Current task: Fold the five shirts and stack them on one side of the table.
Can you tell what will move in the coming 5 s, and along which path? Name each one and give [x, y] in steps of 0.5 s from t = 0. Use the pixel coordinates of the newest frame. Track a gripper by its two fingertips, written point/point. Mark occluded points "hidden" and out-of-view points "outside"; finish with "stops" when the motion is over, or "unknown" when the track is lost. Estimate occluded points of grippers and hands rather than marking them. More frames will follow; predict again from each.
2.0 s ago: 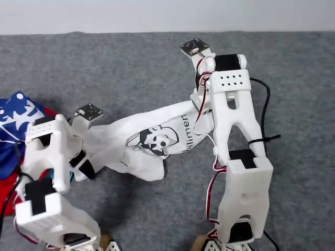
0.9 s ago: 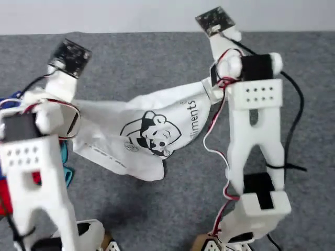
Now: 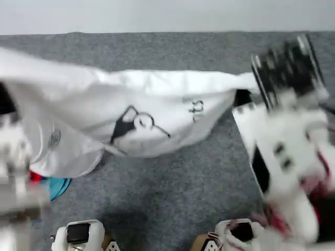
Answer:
white printed T-shirt: [115, 110] [137, 166] [133, 159] [130, 167] [144, 158] [148, 136] [147, 118] [146, 127] [144, 139] [143, 141] [143, 142]
left gripper: [1, 81]/[0, 85] [9, 137]/[0, 140] [0, 142]/[0, 146] [8, 127]/[0, 131] [67, 85]/[68, 95] [90, 48]/[91, 57] [90, 27]/[92, 35] [82, 68]/[84, 75] [94, 129]/[87, 129] [89, 163]/[82, 162] [86, 160]/[74, 161]
right gripper: [241, 84]/[254, 77] [278, 131]/[299, 118] [278, 145]/[299, 134] [263, 151]/[279, 142] [234, 121]/[242, 116] [223, 86]/[229, 82] [219, 67]/[226, 63] [216, 94]/[222, 92] [220, 135]/[227, 133] [218, 159]/[224, 157] [220, 151]/[231, 148]

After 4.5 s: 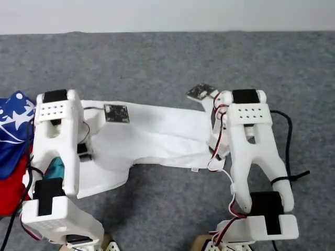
left gripper: [89, 163]/[82, 162] [86, 160]/[74, 161] [84, 157]/[65, 159] [78, 147]/[62, 149] [73, 139]/[59, 141] [74, 140]/[60, 143] [64, 147]/[51, 150] [18, 152]/[8, 158] outside outside outside
right gripper: [218, 159]/[224, 157] [220, 151]/[231, 148] [221, 144]/[237, 139] [219, 135]/[233, 130] [217, 124]/[231, 121] [220, 111]/[233, 109] [206, 116]/[221, 112] [160, 136]/[173, 129] [128, 157]/[138, 147] [122, 167]/[132, 157] [119, 175]/[128, 164]

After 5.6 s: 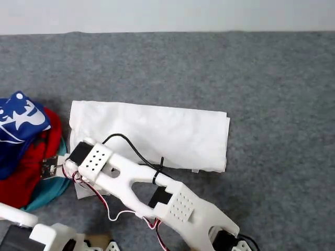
white printed T-shirt: [143, 142] [143, 142] [143, 143] [145, 142] [149, 139] [152, 136] stops
right gripper: [106, 189]/[113, 176] [105, 188]/[112, 175] [108, 187]/[112, 179] [113, 173]/[116, 167] [120, 151]/[124, 146] [127, 128]/[132, 124] [104, 136]/[109, 131] [125, 117]/[129, 113] [115, 118]/[123, 110] [118, 114]/[127, 106] [127, 116]/[137, 108]

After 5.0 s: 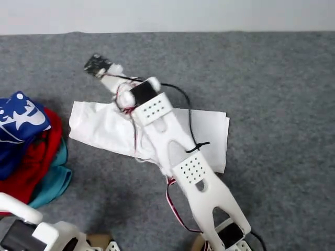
white printed T-shirt: [152, 135] [152, 135] [152, 135] [152, 135] [152, 135] [153, 135] [163, 135] [177, 134] [170, 132] [153, 130] [145, 128]
right gripper: [127, 116]/[137, 108] [160, 112]/[174, 106] [201, 125]/[223, 121] [200, 133]/[226, 129] [204, 140]/[234, 136] [204, 145]/[225, 141] [218, 141]/[227, 140] [233, 133]/[240, 132] [200, 125]/[207, 123] [150, 123]/[156, 119] [125, 124]/[130, 119]

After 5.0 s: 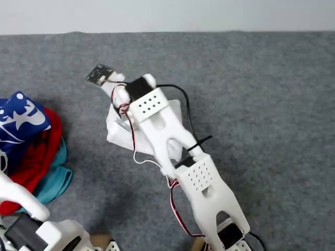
right gripper: [126, 124]/[131, 120] [115, 120]/[123, 114] [131, 113]/[144, 105] [158, 114]/[171, 108] [156, 124]/[166, 118] [176, 120]/[185, 115] [161, 108]/[171, 103] [137, 108]/[145, 102] [130, 115]/[138, 108] [135, 109]/[141, 104] [135, 104]/[142, 99]

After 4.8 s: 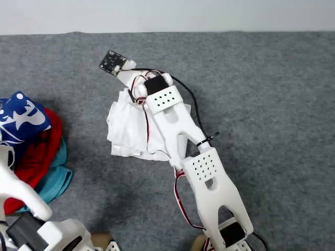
right gripper: [138, 104]/[143, 99] [130, 105]/[139, 98] [130, 113]/[140, 107] [112, 146]/[120, 138] [110, 149]/[118, 141] [109, 152]/[116, 144] [107, 155]/[114, 146] [109, 155]/[116, 147] [111, 155]/[118, 147] [113, 155]/[120, 147] [119, 131]/[128, 123]

